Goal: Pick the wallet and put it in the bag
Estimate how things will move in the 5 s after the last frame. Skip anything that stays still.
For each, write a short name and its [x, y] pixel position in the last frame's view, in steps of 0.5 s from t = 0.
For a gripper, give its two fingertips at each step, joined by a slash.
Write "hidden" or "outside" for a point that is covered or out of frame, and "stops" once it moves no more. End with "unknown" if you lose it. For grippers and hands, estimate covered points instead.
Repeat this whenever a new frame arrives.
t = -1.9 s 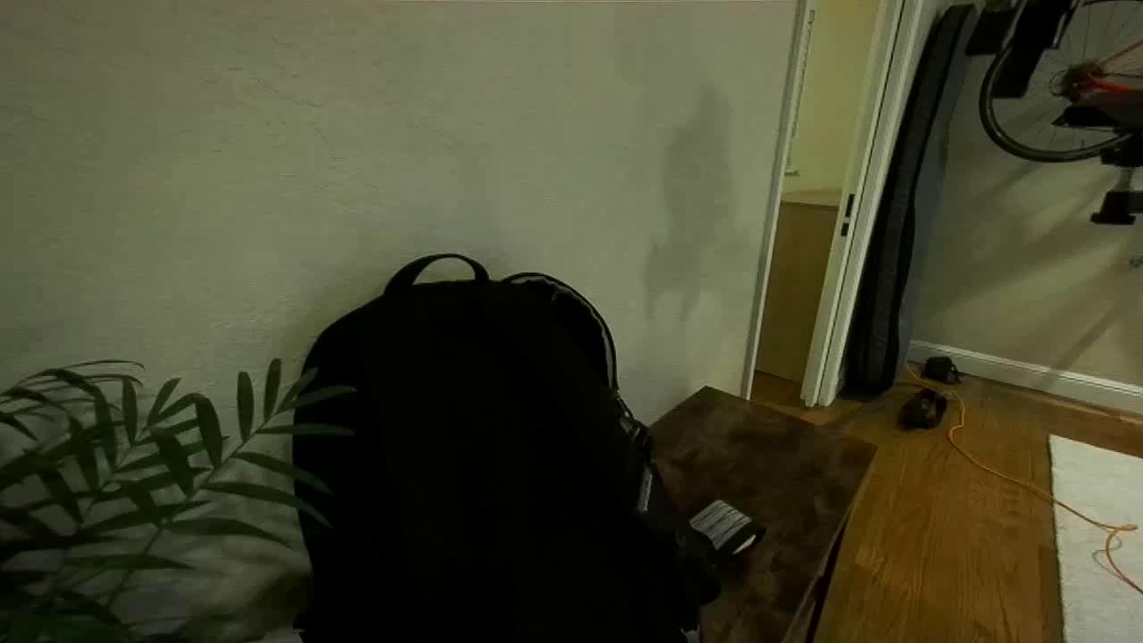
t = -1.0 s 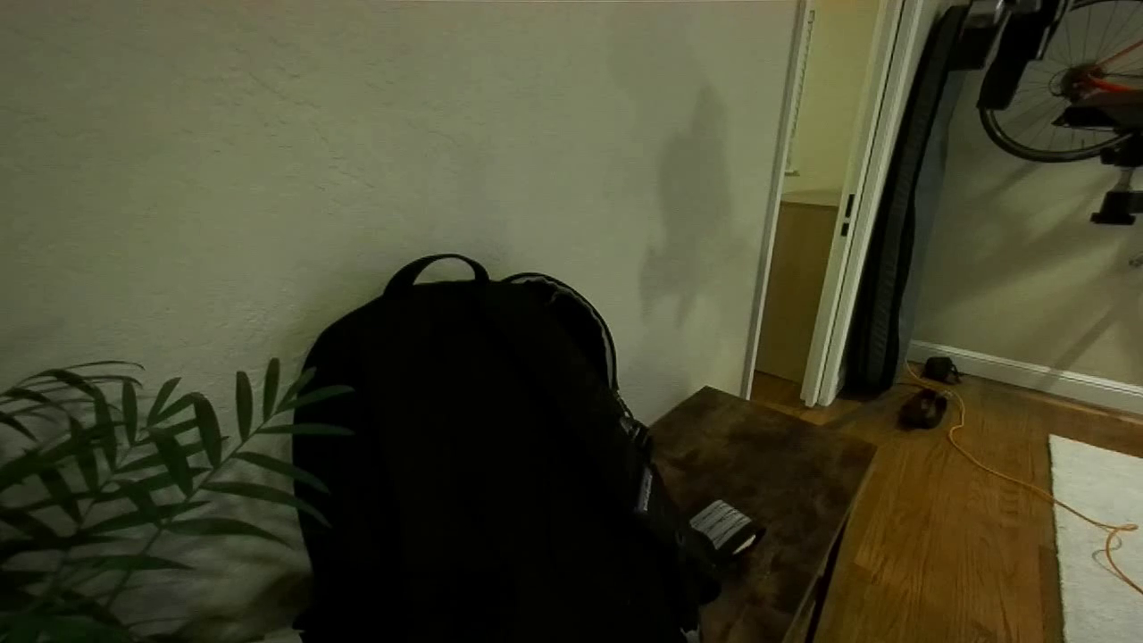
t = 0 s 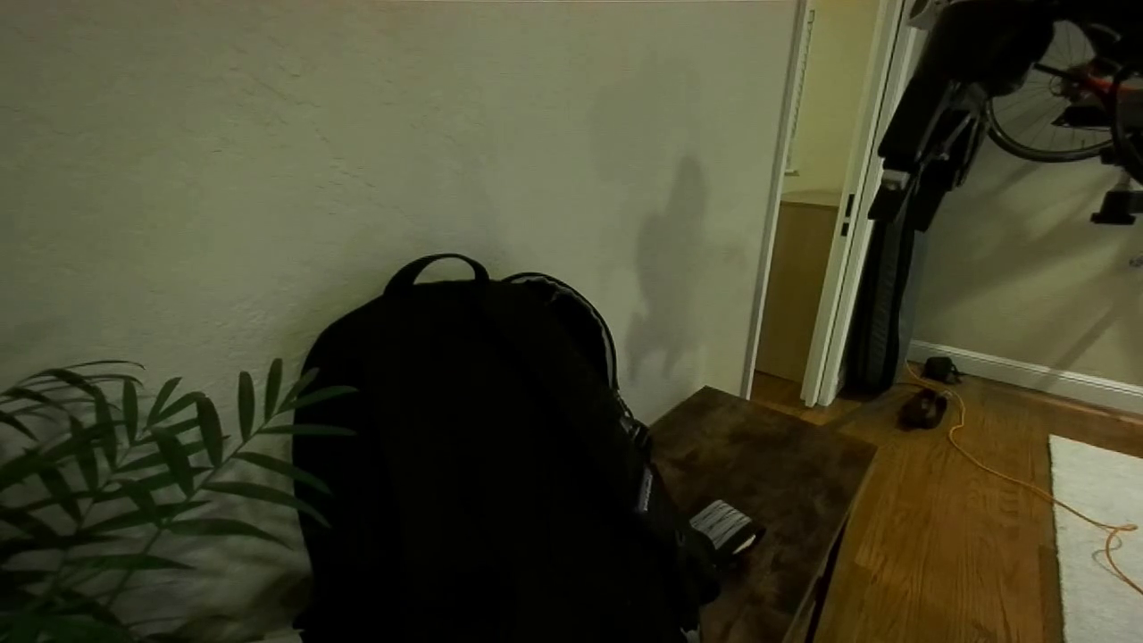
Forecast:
gripper: [912, 227]/[882, 219] [912, 237]/[882, 231] [878, 294]/[851, 299] [834, 350]/[808, 364] [829, 366]/[804, 383] [829, 368]/[804, 385] [802, 398]/[778, 423] [761, 432]/[749, 469] [744, 437]/[744, 479] [740, 443]/[749, 489] [732, 465]/[759, 512]

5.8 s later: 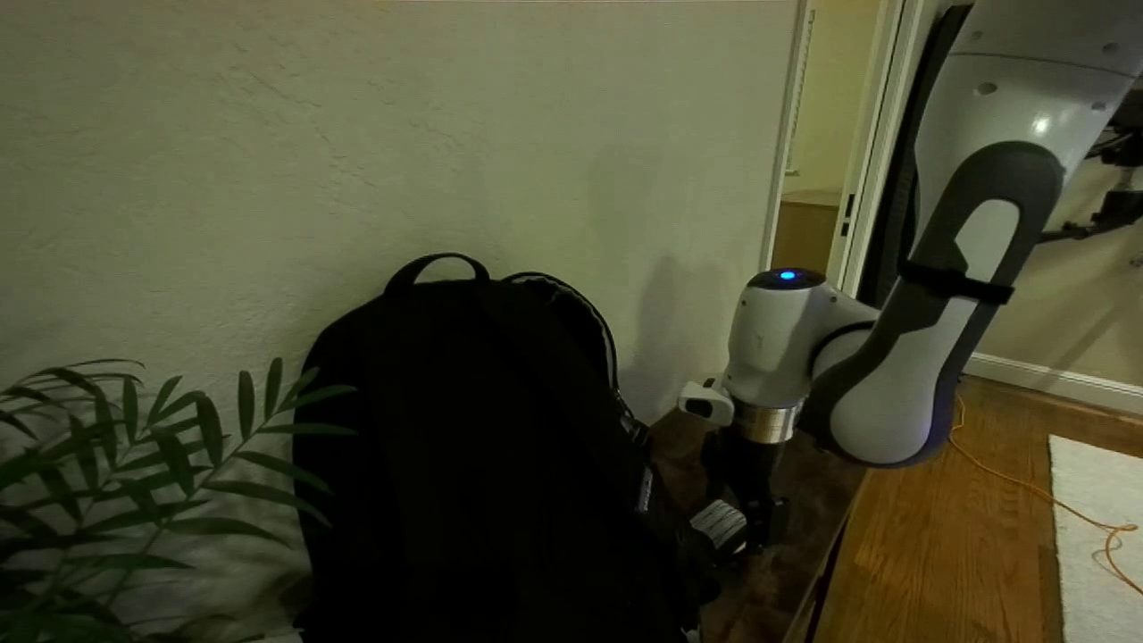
black wallet with striped panel: [721, 530] [721, 530] [721, 528] [721, 524] [721, 520] [724, 511] stops
gripper: [714, 499]/[750, 550] [713, 507]/[756, 556] [707, 516]/[740, 553] [711, 524]/[722, 537] [718, 518]/[720, 520] [734, 502]/[736, 503] [719, 462]/[720, 464] [724, 483]/[725, 485] [714, 473]/[719, 477] [697, 446]/[715, 465] [703, 428]/[735, 454]

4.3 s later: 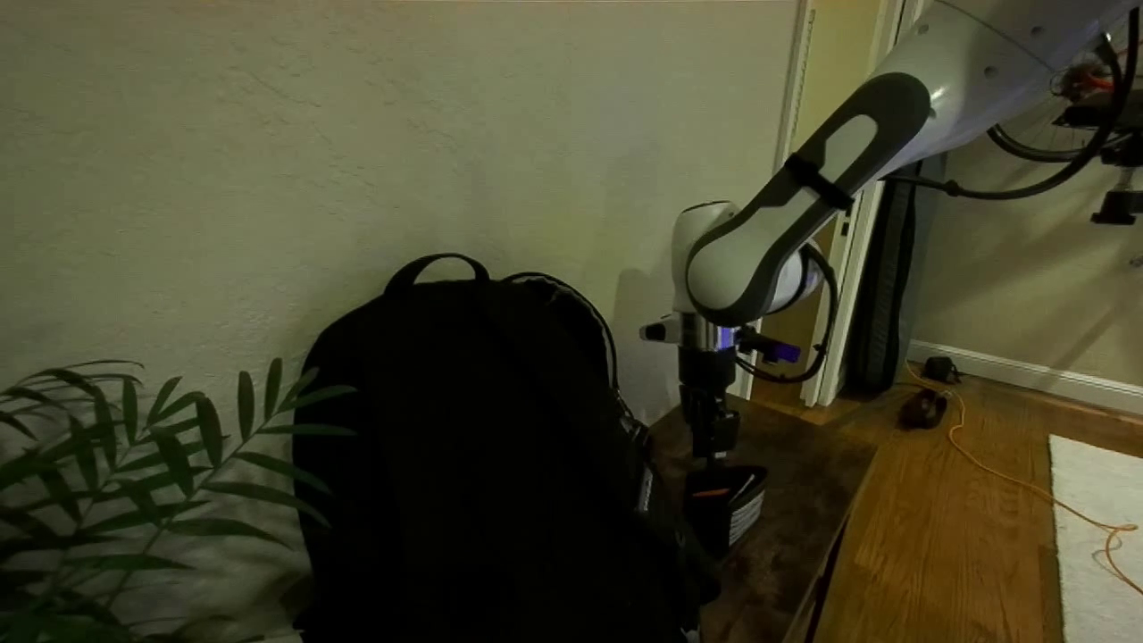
black wallet with striped panel: [725, 509] [725, 509] [725, 509] [725, 509] [725, 509] [725, 509] [726, 509] [732, 511] [739, 510] [748, 501] [744, 461]
gripper: [702, 456]/[716, 471] [697, 428]/[724, 453] [718, 444]/[756, 472] [722, 454]/[765, 490] [720, 461]/[765, 499] [720, 474]/[767, 513] [715, 482]/[756, 516] [725, 499]/[743, 514] [731, 503]/[738, 511] [741, 497]/[747, 504] [738, 456]/[743, 464]

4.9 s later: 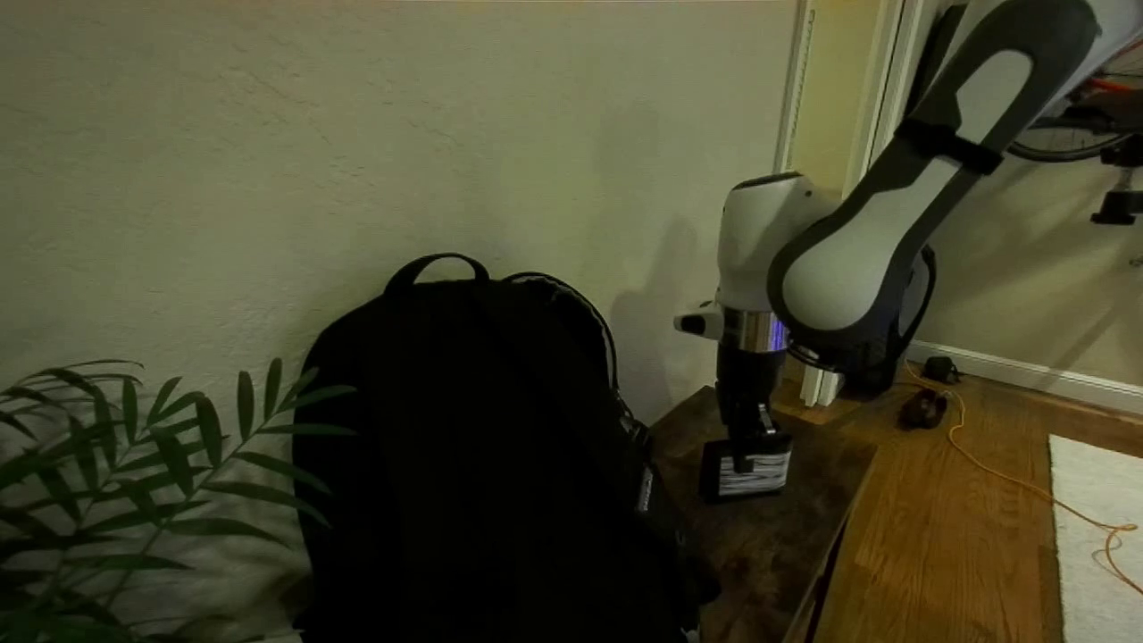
black wallet with striped panel: [745, 466] [739, 428] [727, 390] [705, 347] [677, 312] [651, 306] [623, 308] [596, 310] [568, 314] [546, 328] [535, 349]
gripper: [738, 461]/[742, 468] [735, 423]/[740, 430] [717, 380]/[721, 387] [697, 341]/[699, 348] [668, 298]/[669, 304] [642, 296]/[641, 302] [614, 297]/[612, 303] [588, 305]/[585, 310] [558, 306]/[555, 311] [540, 321]/[538, 328] [542, 350]/[542, 358]

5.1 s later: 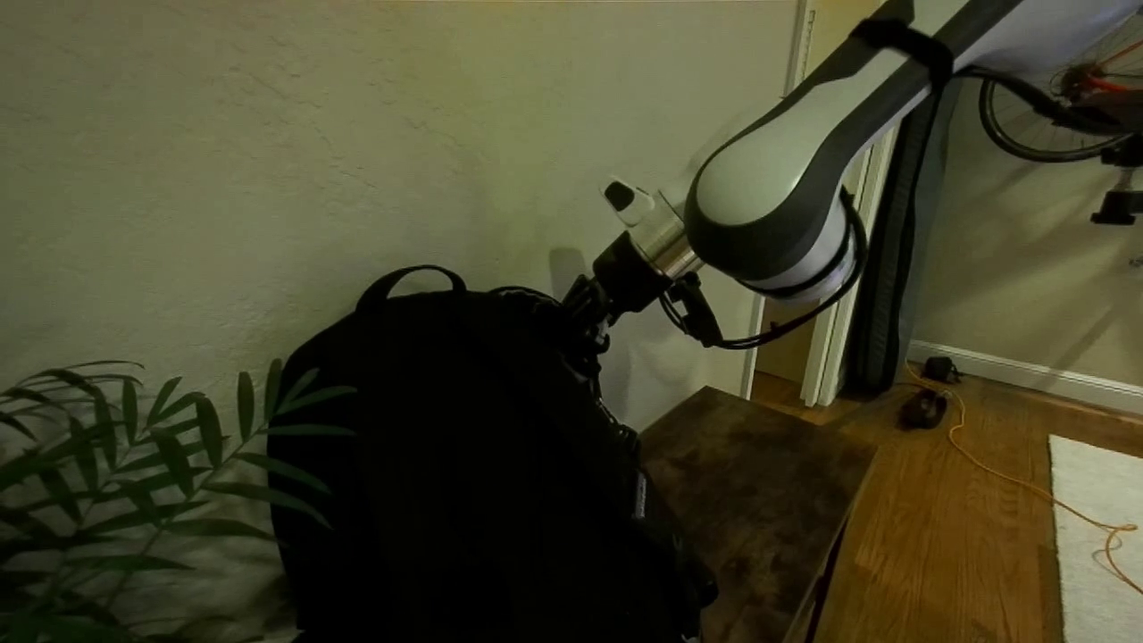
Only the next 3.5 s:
gripper: [541, 353]/[541, 361] [533, 378]/[534, 387] [523, 377]/[528, 407] [530, 369]/[542, 414] [552, 395]/[576, 432] [553, 361]/[579, 395] [566, 316]/[589, 344] [637, 323]/[646, 350]

